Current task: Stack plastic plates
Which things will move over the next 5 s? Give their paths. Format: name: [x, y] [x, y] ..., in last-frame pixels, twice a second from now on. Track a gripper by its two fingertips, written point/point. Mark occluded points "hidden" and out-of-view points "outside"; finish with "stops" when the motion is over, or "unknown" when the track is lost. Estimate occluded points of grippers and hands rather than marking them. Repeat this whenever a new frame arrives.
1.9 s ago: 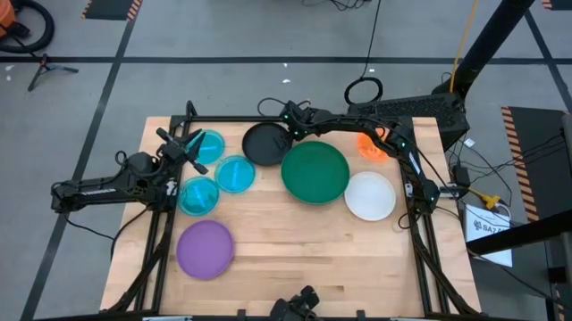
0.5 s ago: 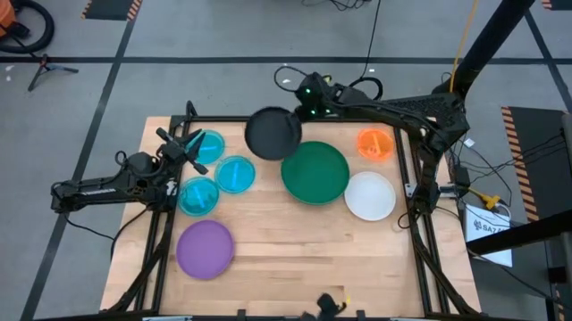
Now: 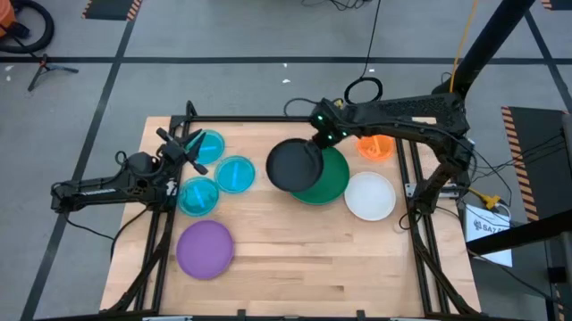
black plate: [294, 165] [309, 169] [310, 168] [312, 168] stops
robot's left gripper: [203, 130]/[206, 133] [203, 130]/[207, 133] [203, 130]/[207, 133] [203, 130]/[207, 133] [205, 131]/[208, 135] [205, 132]/[208, 136] [205, 132]/[208, 136] [205, 132]/[208, 136] [219, 149]/[220, 154] [226, 187]/[227, 191] [223, 223]/[222, 226]
robot's right gripper: [313, 145]/[313, 145] [329, 153]/[329, 153] [331, 152]/[331, 152] [329, 153]/[333, 152] [326, 150]/[330, 147] [314, 167]/[318, 164] [313, 172]/[317, 169] [313, 166]/[317, 163] stops

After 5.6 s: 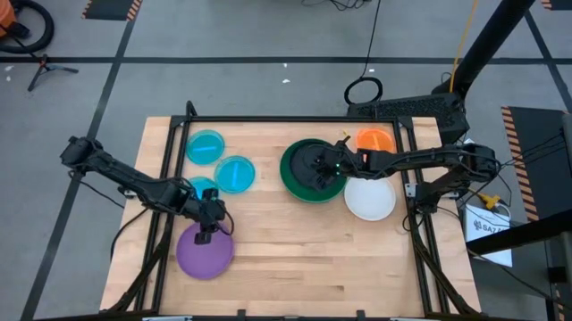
purple plate: [205, 250] [205, 250] [209, 251] [225, 253] [248, 222] [262, 191] [264, 180] [266, 172] [267, 175] [295, 170] [310, 163]
robot's left gripper: [223, 218]/[222, 229] [224, 221]/[222, 233] [227, 225]/[226, 233] [230, 223]/[230, 224] [245, 193]/[245, 194] [249, 165]/[249, 166] [249, 154]/[249, 154] [249, 150]/[249, 150] [252, 153]/[254, 158] [239, 136]/[246, 150] [230, 140]/[236, 154]
robot's right gripper: [311, 164]/[313, 161] [311, 165]/[314, 161] [311, 166]/[313, 162] [311, 167]/[313, 163] [303, 175]/[305, 170] [289, 176]/[291, 170] [285, 167]/[290, 157] [283, 165]/[287, 158] [283, 162]/[284, 161] [305, 156]/[305, 155] [328, 145]/[329, 145]

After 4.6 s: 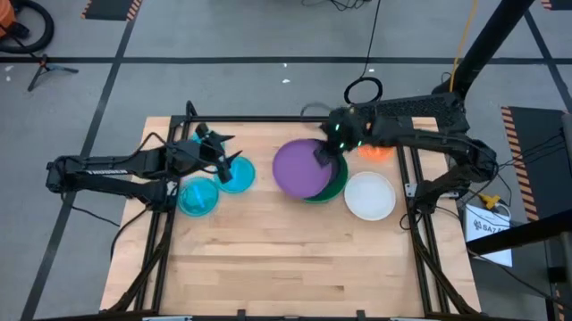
purple plate: [302, 169] [313, 161] stops
white plate: [370, 196] [370, 196] [370, 196] [370, 196] [370, 196] [370, 196] [370, 196] [372, 191] [375, 185] [348, 169] [325, 160]
robot's left gripper: [235, 137]/[242, 151] [230, 140]/[236, 154] [230, 145]/[235, 160] [229, 153]/[233, 168] [224, 154]/[228, 169] stops
robot's right gripper: [315, 152]/[316, 151] [328, 146]/[329, 145] [328, 143]/[332, 142] [331, 149]/[336, 148] [342, 195]/[346, 192] [351, 216]/[355, 209] [355, 215]/[358, 208] [357, 215]/[358, 213] [363, 210]/[364, 209] [342, 191]/[342, 190] [322, 183]/[322, 182]

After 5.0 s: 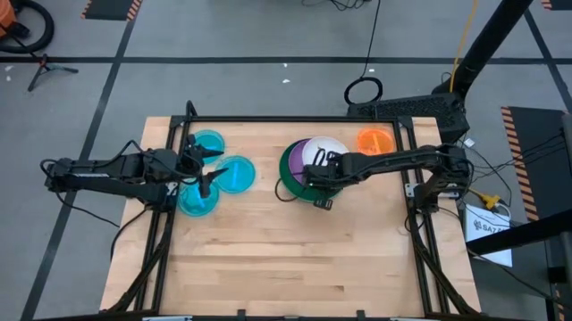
robot's left gripper: [224, 153]/[229, 168] [224, 153]/[229, 168] [224, 153]/[229, 167] [227, 154]/[232, 167] [237, 158]/[242, 171] [235, 152]/[241, 165] stops
robot's right gripper: [322, 183]/[322, 182] [319, 185]/[320, 180] [312, 186]/[314, 180] [293, 190]/[293, 184] [288, 161]/[290, 155] [339, 148]/[342, 143] [357, 152]/[361, 149] [356, 148]/[360, 145] stops

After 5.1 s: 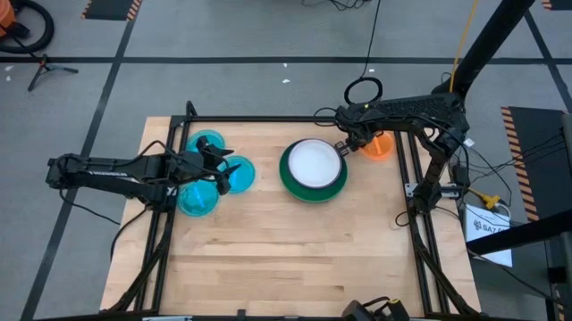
small orange plate: [374, 144] [372, 136] [349, 136] [324, 152] [314, 159] stops
robot's right gripper: [356, 146]/[358, 144] [356, 142]/[356, 142] [335, 141]/[335, 141] [319, 173]/[319, 172] [314, 180]/[315, 176] [308, 179]/[308, 172] [297, 167]/[298, 160] [306, 159]/[307, 153] [313, 157]/[314, 150] stops

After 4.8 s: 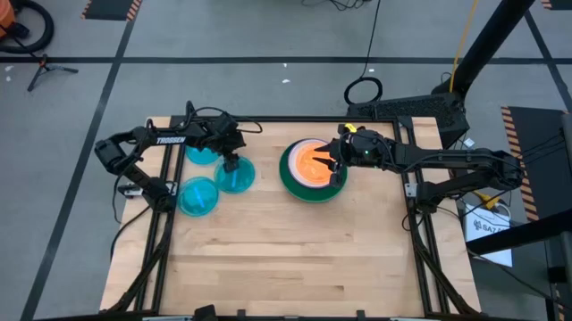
robot's left gripper: [237, 150]/[239, 158] [237, 151]/[239, 156] [242, 146]/[244, 150] [239, 167]/[241, 172] [242, 171]/[244, 176] [245, 172]/[247, 177] [250, 173]/[252, 178] [239, 152]/[241, 157] [240, 166]/[242, 171] [244, 171]/[245, 176] [245, 173]/[246, 178]

